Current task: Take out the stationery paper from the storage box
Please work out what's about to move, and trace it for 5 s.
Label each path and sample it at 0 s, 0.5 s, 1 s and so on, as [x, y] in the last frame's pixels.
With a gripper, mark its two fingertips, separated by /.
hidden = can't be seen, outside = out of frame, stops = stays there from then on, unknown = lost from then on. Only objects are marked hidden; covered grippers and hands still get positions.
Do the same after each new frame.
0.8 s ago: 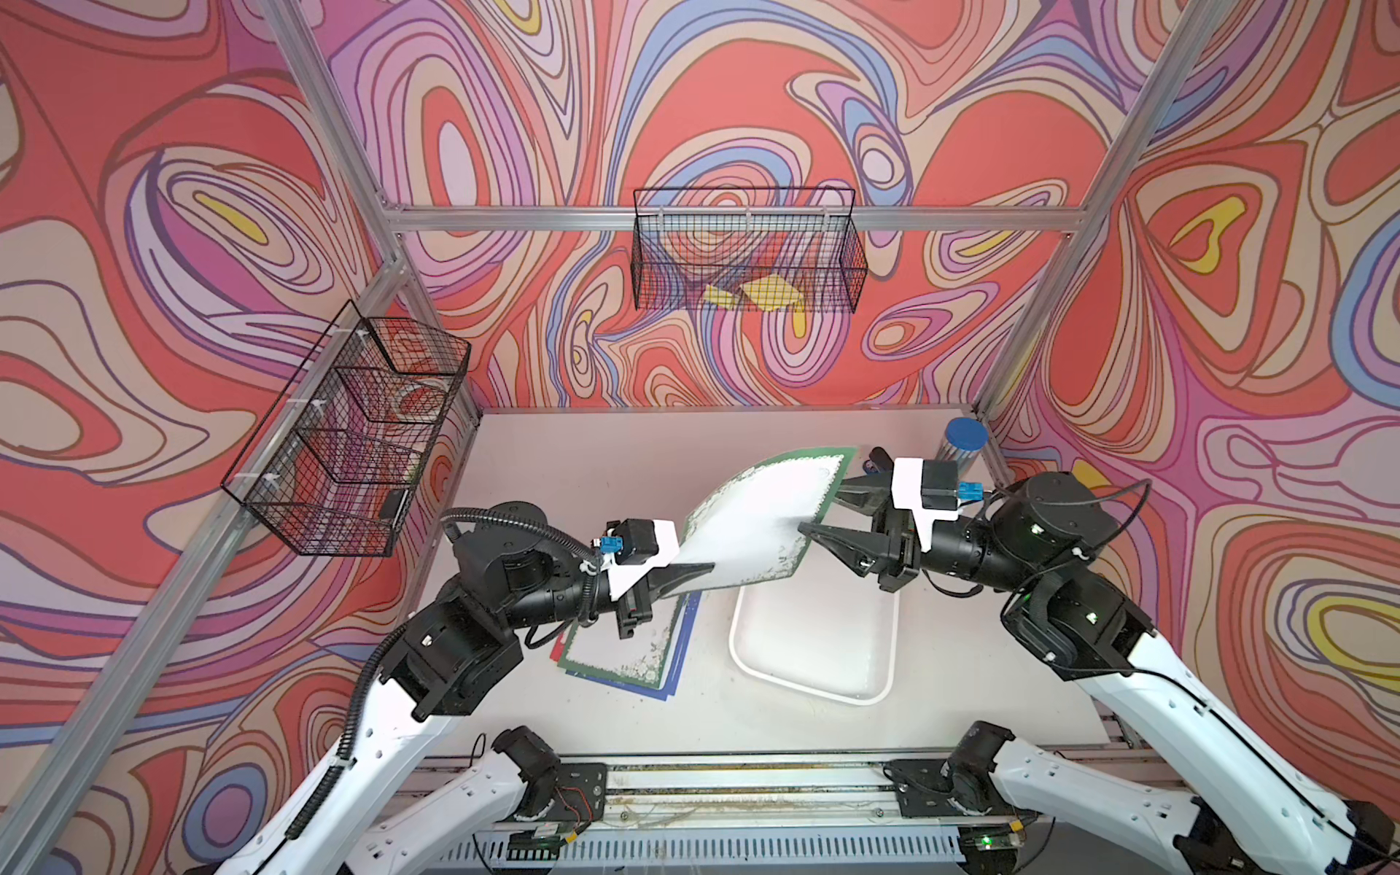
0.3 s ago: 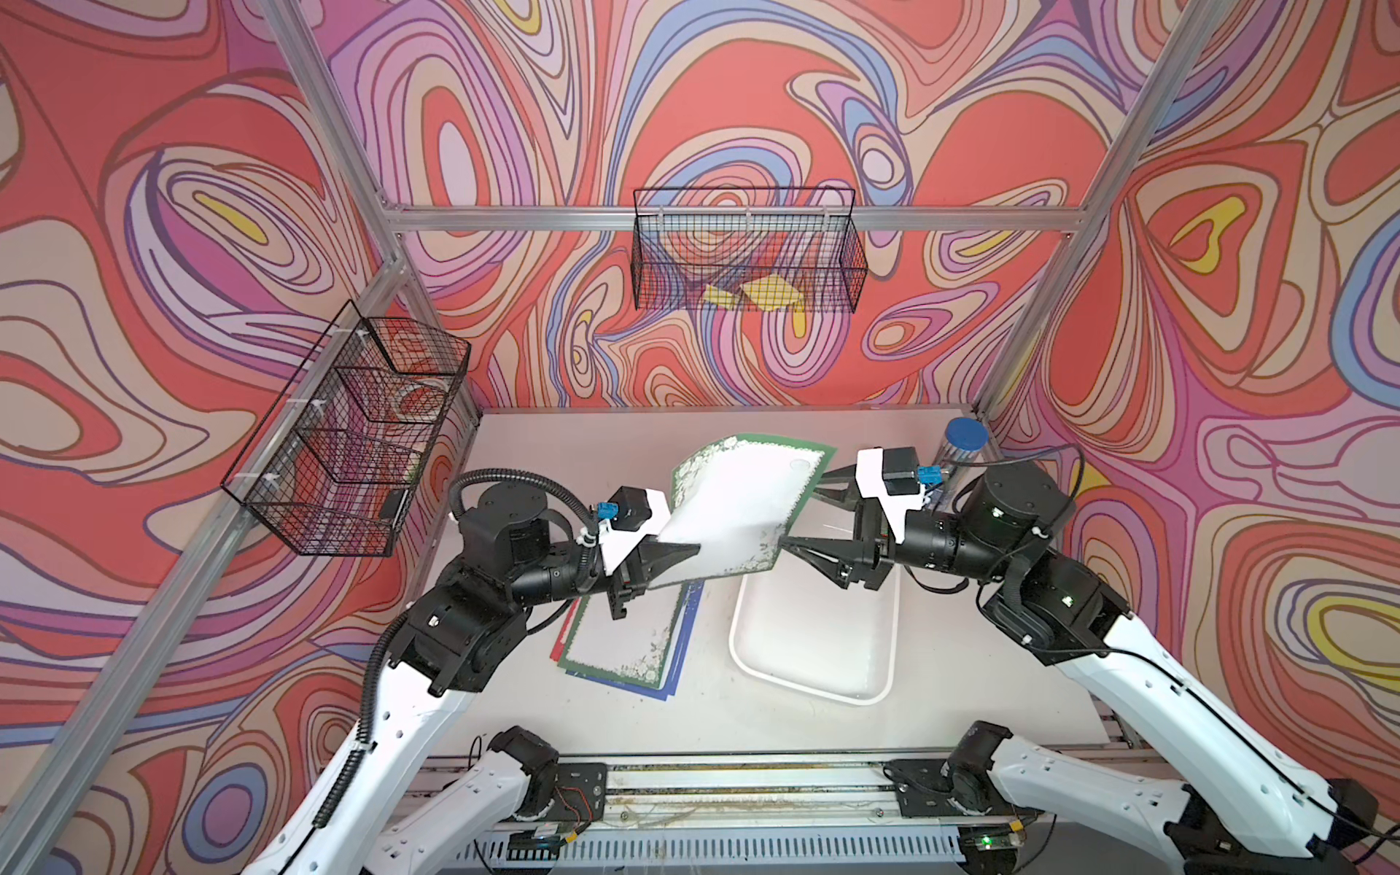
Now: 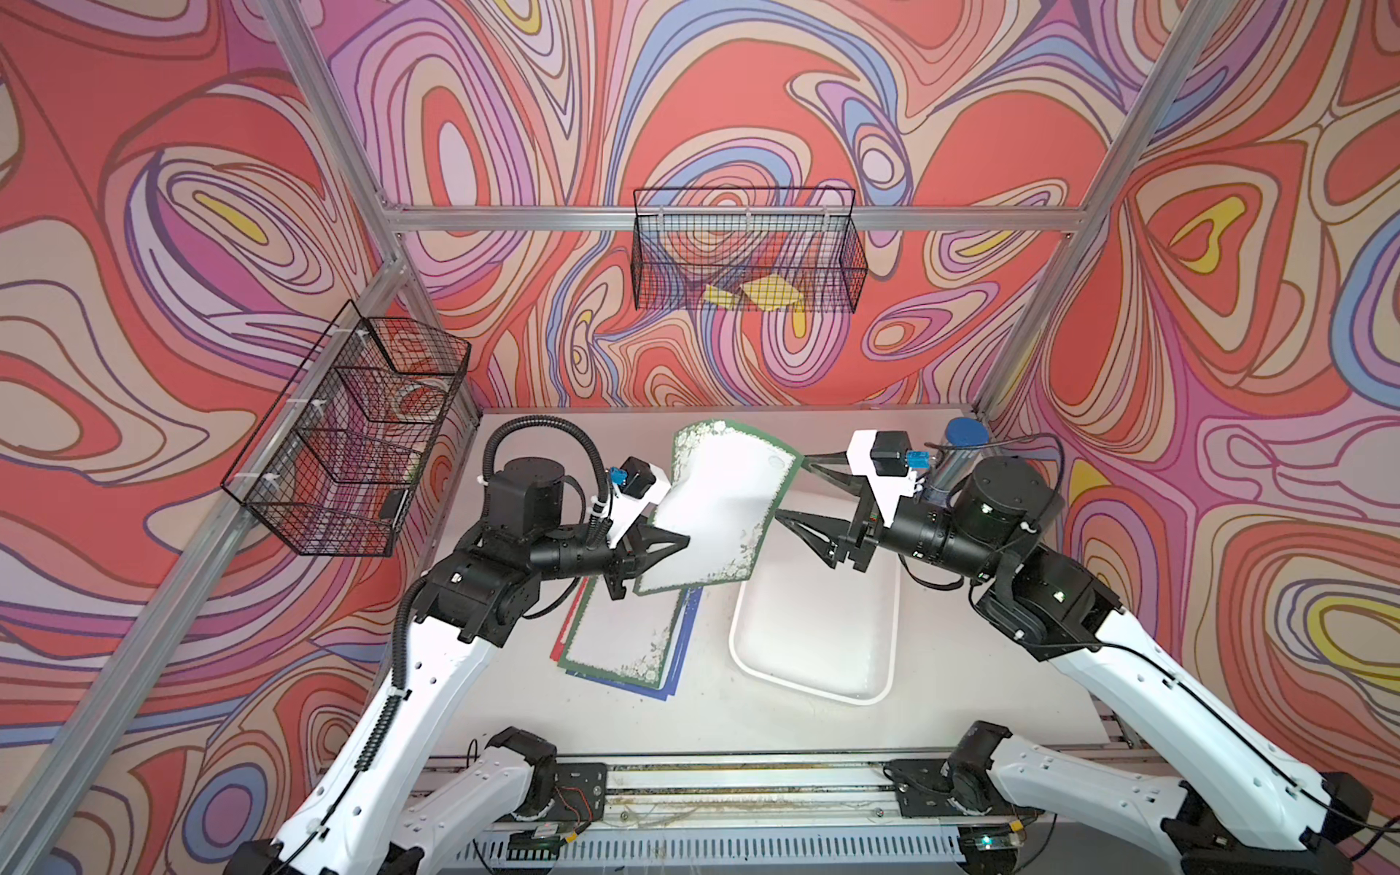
green-bordered stationery paper: [720, 503] [700, 527] [652, 545] [642, 571] [641, 602] [637, 612] stops
robot's left gripper: [686, 540]/[687, 541] [675, 559]/[675, 560] [645, 562]/[646, 562] [639, 580]/[640, 580] [632, 600]/[633, 600] [609, 607]/[616, 608] [589, 605]/[606, 609] [568, 599]/[601, 607] [561, 564]/[596, 572] [529, 541]/[568, 537] [525, 547]/[571, 545]
robot's right gripper: [777, 511]/[798, 462] [772, 500]/[801, 457] [782, 476]/[820, 441] [781, 478]/[820, 446] [780, 479]/[819, 448] [779, 481]/[818, 450] [784, 477]/[825, 447] [779, 478]/[820, 449] [807, 457]/[856, 440] [881, 453]/[934, 457] [933, 498]/[982, 514]

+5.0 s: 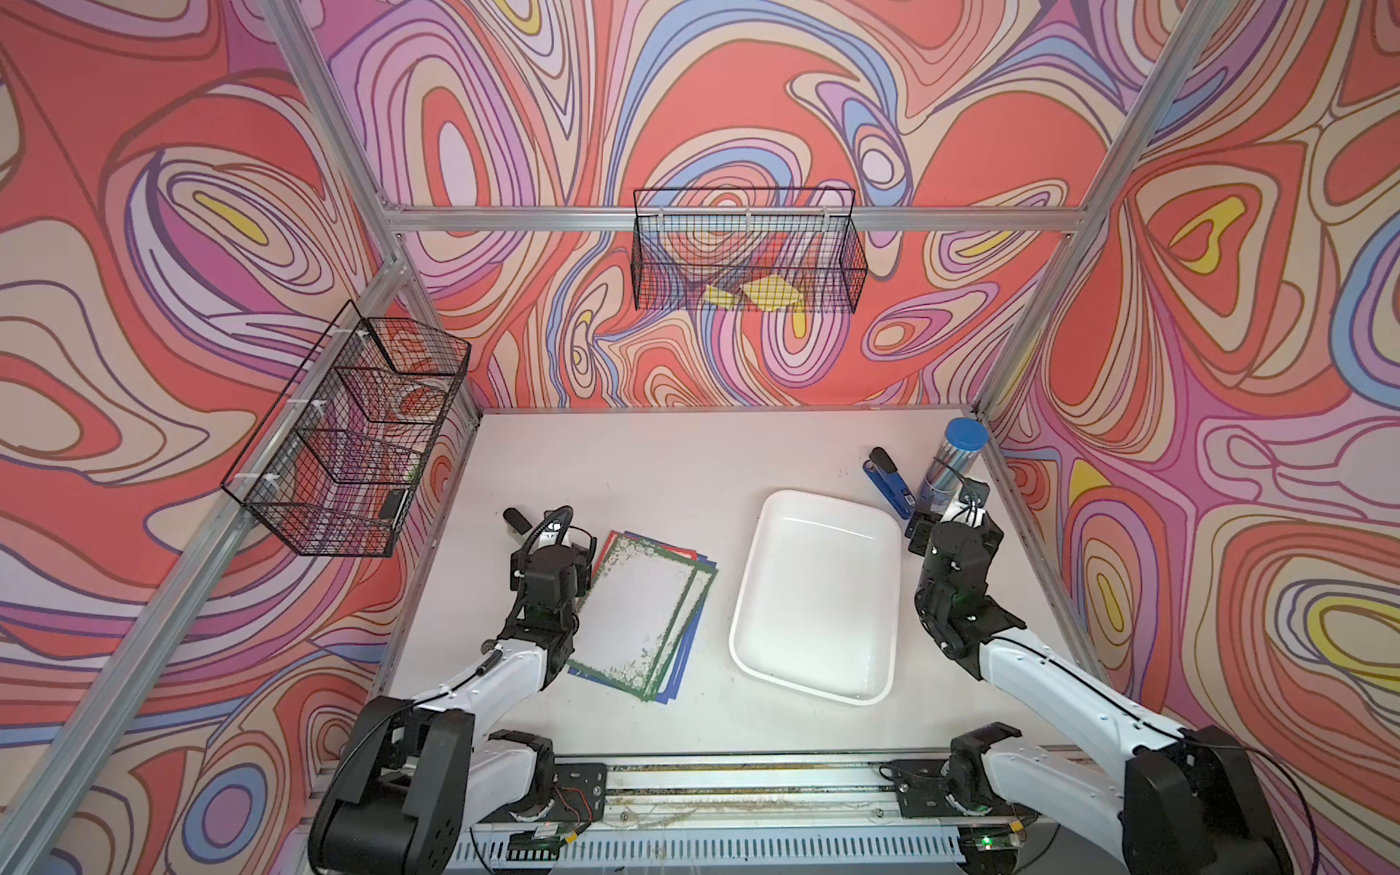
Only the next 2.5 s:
robot's left gripper: [525, 547]/[571, 545] [537, 537]/[590, 541] [554, 535]/[606, 541] [535, 527]/[588, 525] stops
robot's right gripper: [933, 498]/[982, 514] [922, 530]/[968, 540] [879, 498]/[920, 496] [892, 498]/[943, 506] stops

